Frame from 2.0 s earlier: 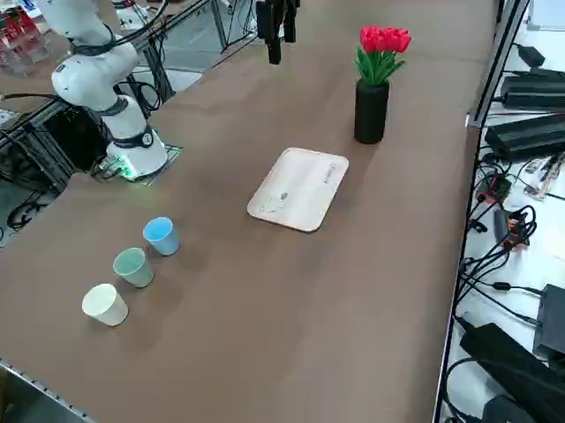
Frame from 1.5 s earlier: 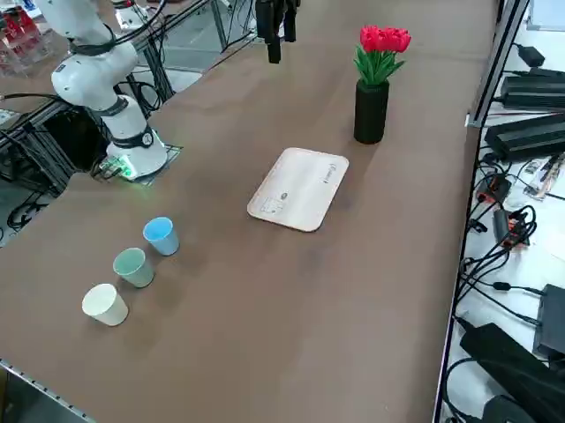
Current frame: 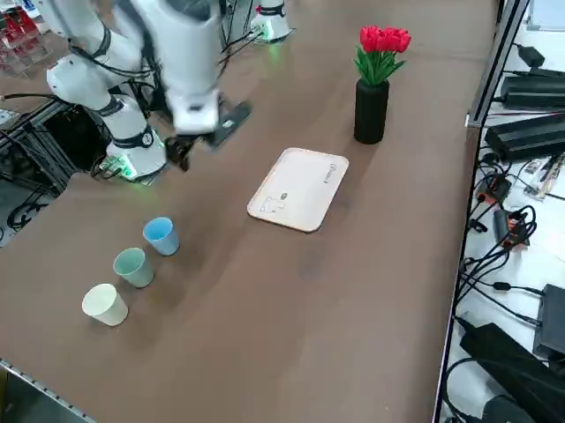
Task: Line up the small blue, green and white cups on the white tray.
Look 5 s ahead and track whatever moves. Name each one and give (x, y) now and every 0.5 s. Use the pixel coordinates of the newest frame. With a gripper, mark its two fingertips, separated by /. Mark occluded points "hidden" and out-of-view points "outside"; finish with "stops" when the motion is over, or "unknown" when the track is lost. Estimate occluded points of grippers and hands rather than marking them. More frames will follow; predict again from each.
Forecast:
small blue cup: (161, 236) (161, 236) (161, 236) (161, 236) (161, 234) (162, 233) (175, 217) (217, 187) (275, 156) (297, 149) (307, 149)
gripper: (182, 168)/(208, 143) (154, 200)/(179, 176) (159, 216)/(183, 193) (154, 225)/(178, 203) (163, 231)/(180, 215) (170, 226)/(171, 225) (171, 213)/(173, 212) (225, 165)/(226, 164) (281, 142)/(282, 141) (306, 137)/(306, 137) (312, 139)/(312, 138)

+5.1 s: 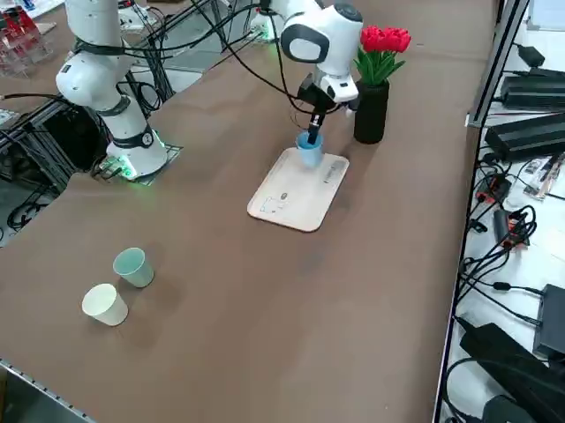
gripper: (313, 140)/(314, 140) (317, 143)/(317, 143) (316, 149)/(321, 138) (315, 127)/(324, 109) (281, 98)/(299, 81) (229, 134)/(258, 116) (169, 200)/(210, 185) (131, 238)/(173, 239) (116, 253)/(152, 262) (122, 260)/(154, 269) (127, 265)/(153, 273)

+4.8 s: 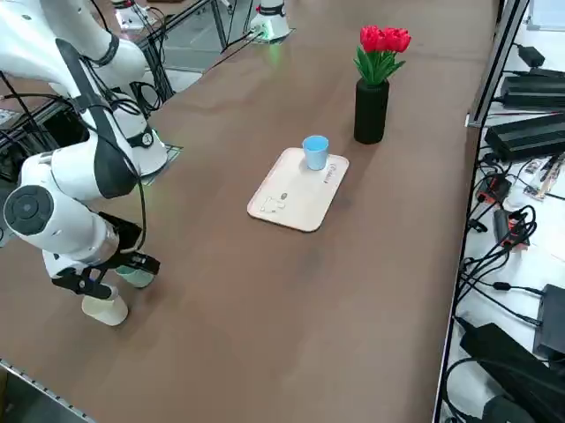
small green cup: (133, 267) (131, 266) (132, 256) (169, 224) (239, 180) (278, 162) (291, 164) (296, 173) (298, 176) stops
gripper: (123, 262)/(154, 271) (136, 268)/(149, 273) (143, 261)/(144, 261) (178, 222)/(179, 222) (250, 177)/(251, 177) (296, 157)/(296, 157) (307, 168)/(308, 168) (309, 176)/(310, 176) (310, 176)/(311, 176) (312, 176)/(313, 176) (308, 174)/(320, 176)

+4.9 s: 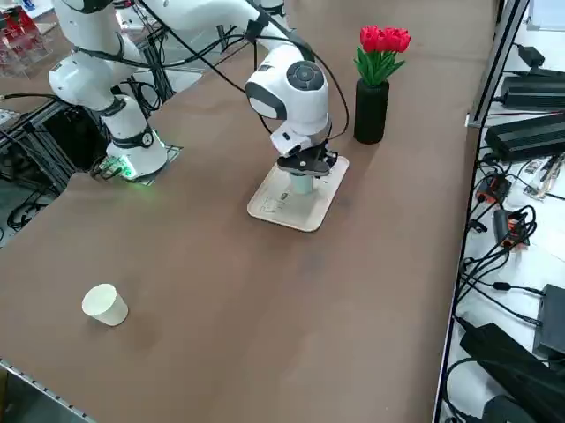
small white cup: (105, 305) (105, 305) (105, 305) (105, 305) (105, 305) (105, 305) (105, 305) (106, 303) (108, 301) (122, 289) (178, 249)
gripper: (310, 175)/(317, 176) (302, 163)/(330, 167) (283, 157)/(316, 165) (213, 210)/(247, 225) (130, 266)/(165, 277) (111, 290)/(145, 300) (98, 294)/(131, 304) (102, 302)/(129, 311) (118, 308)/(121, 309) (126, 298)/(127, 298) (178, 247)/(179, 247)

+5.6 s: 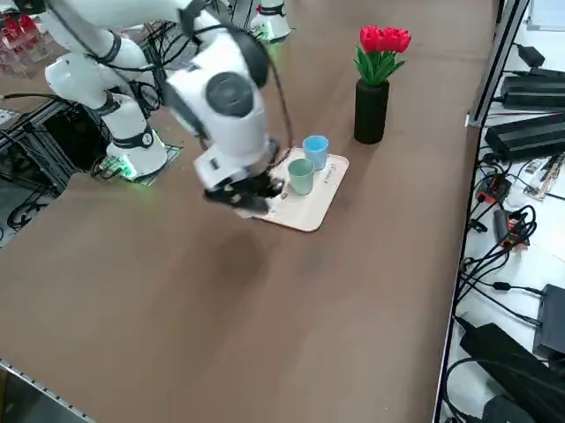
small white cup: (247, 198) (266, 196) (284, 194) stops
gripper: (259, 200)/(260, 200) (291, 193)/(292, 193) (297, 196)/(297, 196) (297, 199)/(298, 199) (298, 202)/(300, 202) (293, 199)/(308, 203) (282, 174)/(315, 182) (271, 147)/(309, 142) (272, 136)/(300, 114) (281, 91)/(296, 68) (277, 74)/(286, 55)

